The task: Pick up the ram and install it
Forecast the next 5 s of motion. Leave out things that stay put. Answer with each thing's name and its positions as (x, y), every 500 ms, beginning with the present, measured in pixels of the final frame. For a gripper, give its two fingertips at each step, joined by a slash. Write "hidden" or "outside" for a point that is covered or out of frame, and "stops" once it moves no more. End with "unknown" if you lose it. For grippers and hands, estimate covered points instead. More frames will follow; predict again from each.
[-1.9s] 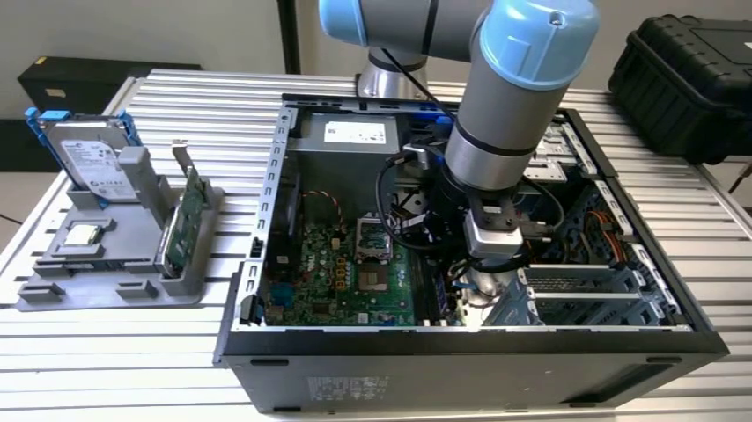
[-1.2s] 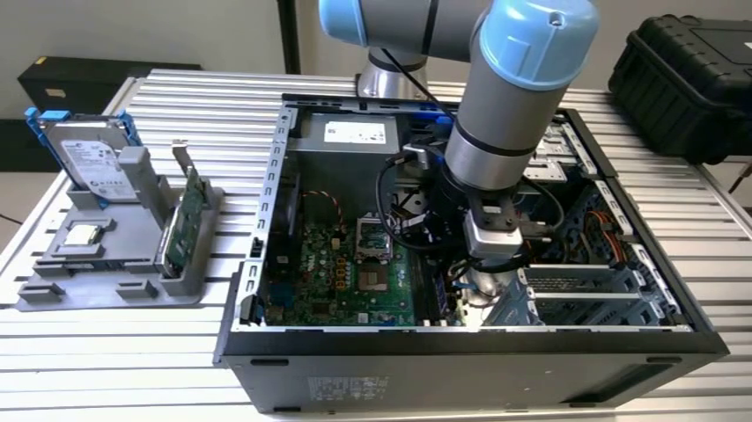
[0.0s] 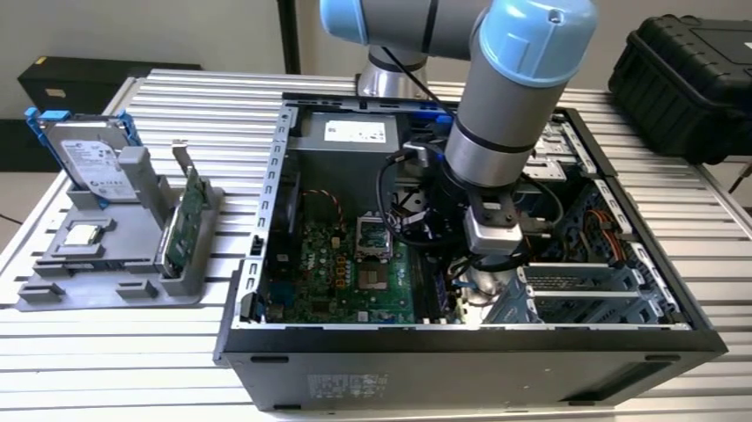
gripper: (437, 272)/(437, 272) (437, 273)/(437, 273) (437, 273)/(437, 273) (437, 273)/(437, 273) (437, 273)/(437, 273) (407, 266)/(471, 269) (407, 266)/(471, 269) (407, 263)/(473, 266) (409, 256)/(476, 259) stops

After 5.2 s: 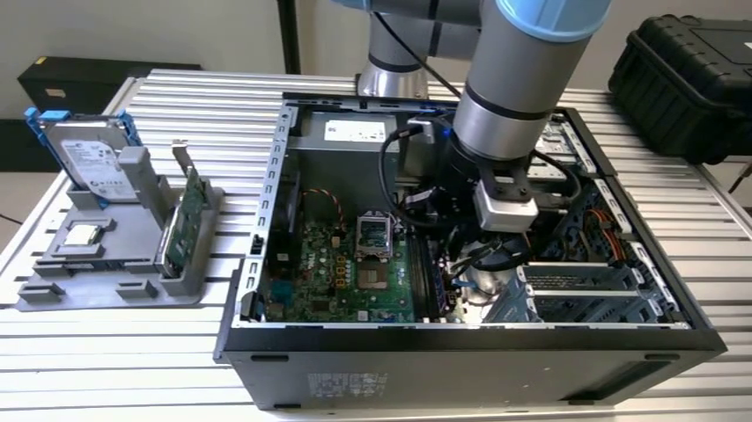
gripper: (411, 249)/(479, 253) (411, 248)/(479, 252) (443, 256)/(443, 256) stops

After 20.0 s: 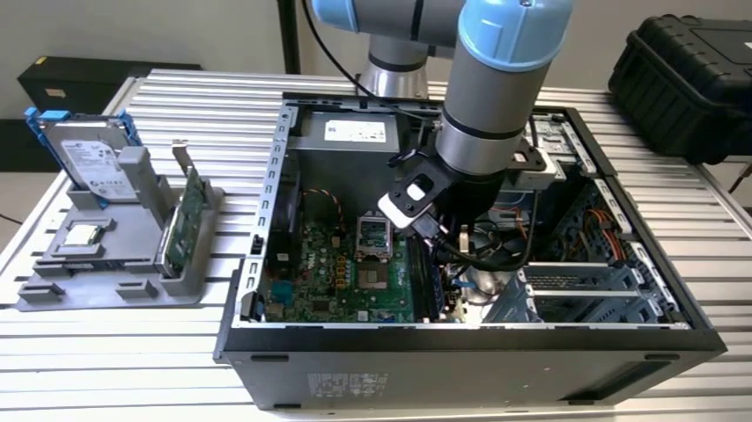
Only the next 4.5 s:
gripper: (438, 265)/(438, 265) (438, 265)/(438, 265) (438, 264)/(438, 264) (441, 256)/(441, 256) (445, 245)/(445, 245) (449, 234)/(449, 234) (452, 226)/(452, 226) stops

